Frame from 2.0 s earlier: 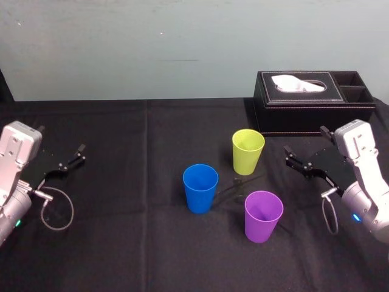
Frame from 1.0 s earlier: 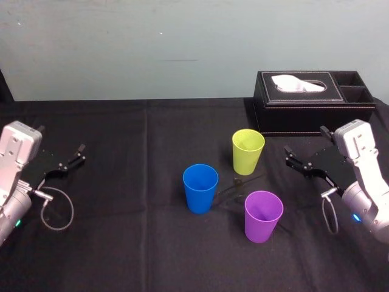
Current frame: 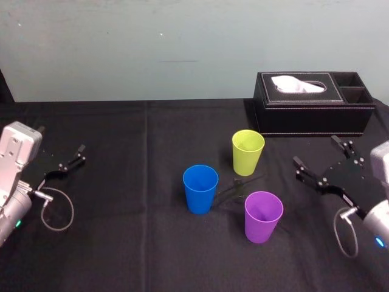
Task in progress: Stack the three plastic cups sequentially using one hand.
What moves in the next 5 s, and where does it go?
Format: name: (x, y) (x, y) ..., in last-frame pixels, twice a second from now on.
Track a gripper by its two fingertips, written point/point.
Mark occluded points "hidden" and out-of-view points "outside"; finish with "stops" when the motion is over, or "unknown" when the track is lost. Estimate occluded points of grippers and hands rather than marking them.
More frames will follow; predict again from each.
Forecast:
robot's right gripper: (294, 156)/(329, 137) (300, 179)/(335, 158) (294, 207)/(326, 181) (281, 228)/(310, 200) (274, 236)/(301, 208) (266, 239)/(292, 210) (262, 238)/(287, 209) (257, 232)/(282, 205) (251, 228)/(276, 201) (248, 225)/(274, 198) (241, 222)/(267, 195)

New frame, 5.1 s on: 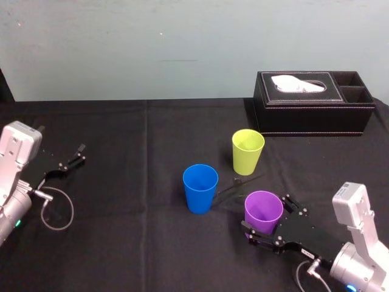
purple plastic cup: (262, 218) (261, 218) (261, 218) (265, 211) (267, 199) (258, 176) (245, 157) (221, 158) (207, 158) (202, 159) (200, 160)
robot's right gripper: (240, 221)/(266, 194) (240, 218)/(264, 194) (242, 215)/(262, 196) (243, 214)/(262, 195) (252, 195)/(272, 177) (248, 166)/(270, 148) (224, 152)/(246, 133) (198, 154)/(220, 134) (186, 155)/(207, 135) (181, 155)/(202, 135) (180, 157)/(201, 138)

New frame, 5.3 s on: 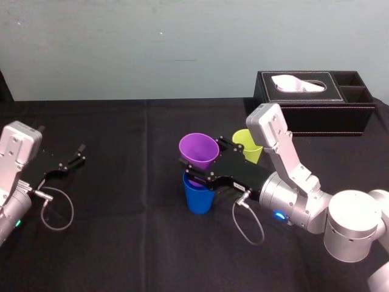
purple plastic cup: (198, 161) (197, 163) (197, 166) (198, 175) (200, 186) stops
robot's right gripper: (179, 157)/(200, 138) (177, 159)/(198, 140) (178, 160)/(198, 142) (175, 163)/(202, 139) (175, 163)/(202, 139) (215, 153)/(245, 132) (249, 158)/(279, 141) (251, 167)/(280, 152) (245, 169)/(274, 154) (240, 167)/(268, 152) (236, 162)/(265, 148)

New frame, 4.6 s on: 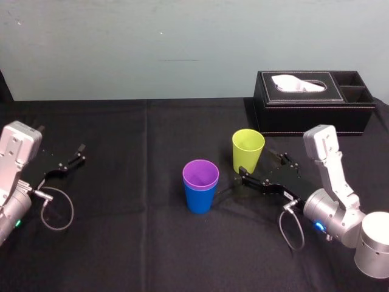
lime green plastic cup: (247, 152) (247, 152) (247, 152) (247, 152) (247, 152) (247, 152) (247, 152) (249, 150) (249, 149) (252, 142) (251, 133)
robot's right gripper: (239, 166)/(267, 151) (236, 161)/(264, 147) (235, 159)/(263, 145) (233, 158)/(261, 145) (231, 157)/(259, 144) (229, 152)/(257, 139) (228, 149)/(255, 136) (231, 147)/(252, 138) (231, 147)/(251, 138) (233, 139)/(255, 128) (231, 129)/(253, 117)

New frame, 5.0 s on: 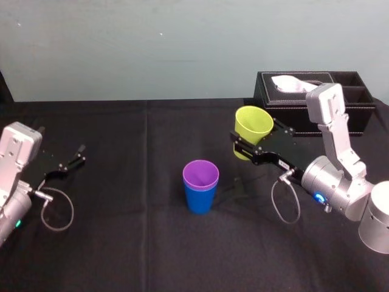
lime green plastic cup: (251, 133) (235, 133) (222, 141) (210, 148) (207, 152) (204, 154) (203, 155) (202, 157) (201, 167) (200, 179) (200, 181)
robot's right gripper: (231, 129)/(253, 117) (212, 131)/(235, 116) (198, 139)/(221, 122) (188, 148)/(210, 130) (184, 153)/(206, 134) (182, 155)/(204, 136) (182, 156)/(203, 138) (181, 157)/(203, 139) (181, 159)/(202, 141) (178, 162)/(207, 138) (189, 152)/(219, 130)

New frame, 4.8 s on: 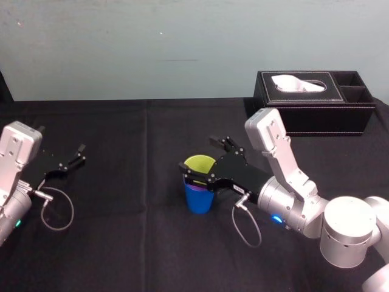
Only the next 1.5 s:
robot's right gripper: (178, 162)/(207, 138) (212, 140)/(244, 120) (248, 141)/(281, 124) (258, 153)/(290, 136)

